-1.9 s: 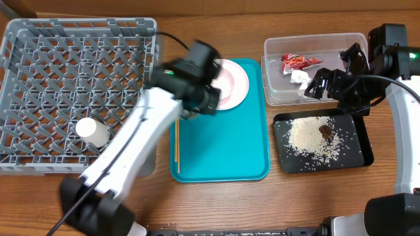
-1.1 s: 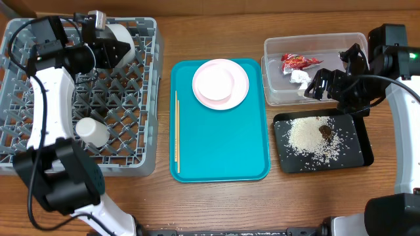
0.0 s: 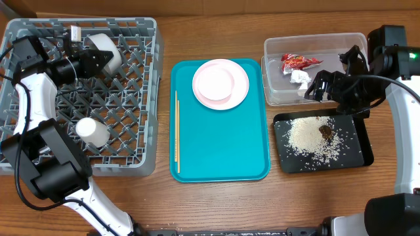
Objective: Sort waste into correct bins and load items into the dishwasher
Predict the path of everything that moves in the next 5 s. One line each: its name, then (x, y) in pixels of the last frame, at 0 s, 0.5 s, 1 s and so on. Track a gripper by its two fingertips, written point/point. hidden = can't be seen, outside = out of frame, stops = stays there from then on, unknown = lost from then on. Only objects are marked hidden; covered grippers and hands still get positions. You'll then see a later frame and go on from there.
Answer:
white bowl: (106, 52) (105, 51) (101, 61) (96, 75) stops
pink bowl: (215, 82) (215, 82) (215, 82) (215, 82) (215, 82) (215, 82) (215, 82) (190, 71) (161, 58) (133, 47) (123, 62)
robot's left gripper: (112, 54)/(112, 54) (113, 53)/(113, 53) (103, 74)/(107, 69) (93, 87)/(104, 75) (157, 67)/(186, 73) (219, 77)/(243, 92) (225, 95)/(225, 95) (225, 78)/(225, 78) (175, 43)/(175, 43) (132, 43)/(132, 43) (113, 54)/(114, 52)
robot's right gripper: (306, 97)/(336, 108) (306, 98)/(336, 110) (306, 98)/(336, 110) (306, 101)/(336, 113) (316, 106)/(350, 119) stops

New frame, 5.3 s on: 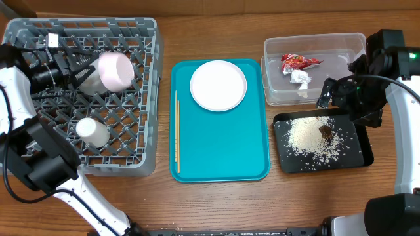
wooden chopstick: (178, 136) (178, 136) (178, 136) (178, 136) (178, 136) (181, 136) (184, 136) (190, 135) (187, 136) (185, 138) (190, 140)
robot's left gripper: (96, 67)/(98, 54) (101, 72)/(121, 58) (153, 105)/(188, 95) (176, 139)/(207, 129) (177, 148)/(206, 139) (177, 143)/(206, 137) (183, 143)/(203, 140) (192, 143)/(192, 142) (189, 137)/(189, 137) (176, 114)/(188, 112) (185, 138)/(202, 139)

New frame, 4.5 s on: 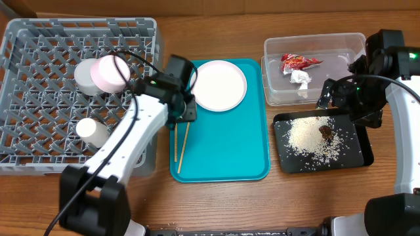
wooden chopstick: (185, 138) (191, 140) (193, 141) (162, 118) (141, 101) (140, 106) hidden hidden hidden hidden hidden
robot's left gripper: (177, 115)/(189, 114) (186, 138)/(202, 139) (194, 138)/(194, 138) (171, 110)/(171, 110) (128, 89)/(128, 89) (126, 91)/(142, 90) (174, 117)/(190, 115) (178, 133)/(192, 131) (174, 134)/(190, 132) (179, 133)/(187, 132) (184, 133)/(184, 133)

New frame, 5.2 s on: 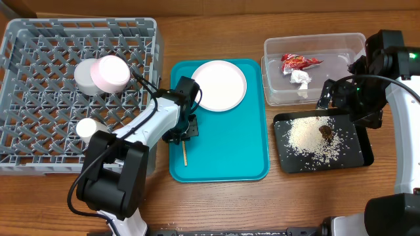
pale pink plate: (219, 86) (219, 86) (219, 86) (219, 86) (219, 86) (208, 97) (203, 90) (186, 69) (155, 61) (150, 65) (147, 74)
wooden chopstick: (182, 130) (164, 101) (133, 92) (140, 104) stops
robot's left gripper: (183, 137)/(183, 137) (162, 102)/(163, 102) (133, 98)/(138, 98) (146, 82)/(164, 81) (219, 88)/(238, 99) (223, 115)/(232, 120) (226, 114)/(226, 114) (216, 70)/(216, 70) (171, 54)/(171, 54) (148, 63)/(163, 59) (102, 64)/(135, 55)
robot's right gripper: (317, 108)/(352, 121) (317, 108)/(352, 121) (317, 108)/(352, 121) (317, 108)/(351, 121) (317, 108)/(351, 121) (317, 108)/(352, 121) (317, 108)/(351, 121) (317, 108)/(352, 121) (317, 108)/(352, 121) (317, 108)/(352, 121) (301, 77)/(333, 85)

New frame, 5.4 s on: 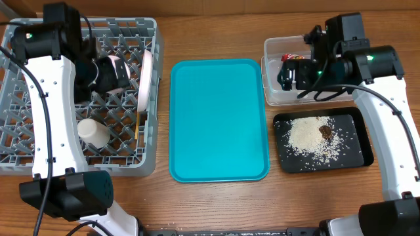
robot's left gripper: (94, 100)/(129, 87) (94, 118)/(132, 110) (101, 163)/(140, 157) (103, 168)/(141, 162) (103, 168)/(141, 162) (103, 168)/(141, 162) (103, 168)/(141, 163) (103, 168)/(141, 163) (103, 168)/(141, 163) (103, 168)/(141, 163) (110, 147)/(148, 148)
robot's right gripper: (281, 80)/(313, 82) (292, 95)/(326, 97) (310, 116)/(348, 117) (307, 115)/(344, 116) (301, 113)/(336, 115) (299, 112)/(334, 114) (307, 122)/(342, 118) (310, 132)/(344, 132) stops

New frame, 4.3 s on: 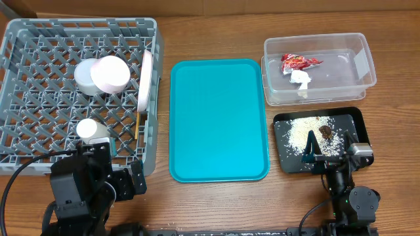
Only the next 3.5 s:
robot's left gripper: (103, 168)/(141, 163) (103, 164)/(141, 159) (117, 138)/(154, 140) (121, 138)/(156, 139) stops

